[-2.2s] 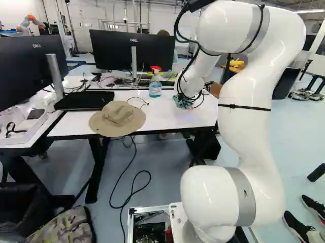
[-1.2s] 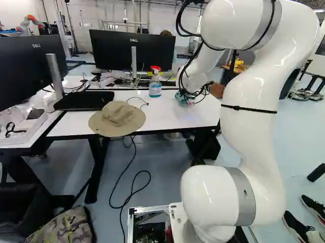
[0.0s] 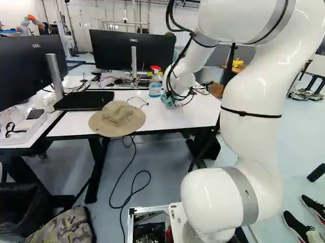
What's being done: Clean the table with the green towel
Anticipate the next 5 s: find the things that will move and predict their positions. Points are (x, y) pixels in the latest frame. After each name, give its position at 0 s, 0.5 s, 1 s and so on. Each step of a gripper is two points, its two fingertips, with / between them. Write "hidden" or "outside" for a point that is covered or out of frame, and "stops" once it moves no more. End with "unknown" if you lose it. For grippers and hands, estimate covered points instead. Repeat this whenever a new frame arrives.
robot's right gripper: (168, 97)/(171, 97) (163, 98)/(166, 98) (164, 98)/(166, 98) (165, 98)/(168, 99) (165, 98)/(168, 99) (168, 94)/(171, 94) (172, 92)/(174, 92) (170, 90)/(172, 90) (169, 94)/(172, 94) (169, 95)/(171, 96) (169, 97)/(171, 97)

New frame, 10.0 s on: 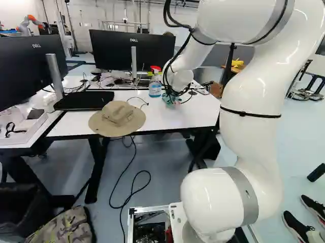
green towel: (171, 99) (170, 102) (170, 104) (170, 105) (171, 106) (175, 106) (178, 107) (176, 111) stops
robot's right gripper: (169, 96)/(171, 96) (167, 99)/(170, 99) (167, 102)/(170, 102) (167, 102)/(170, 103) (167, 102)/(170, 103) (171, 103)/(174, 104) (175, 104)/(178, 105) (169, 103)/(185, 105) (167, 102)/(187, 105) (167, 98)/(187, 101) (164, 100)/(185, 102)

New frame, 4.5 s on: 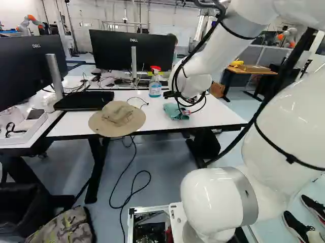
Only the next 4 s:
robot's right gripper: (167, 98)/(187, 101) (164, 100)/(185, 102) (164, 100)/(184, 103) (164, 102)/(185, 104) (165, 104)/(186, 106) (166, 107)/(188, 108) (167, 110)/(188, 110) stops

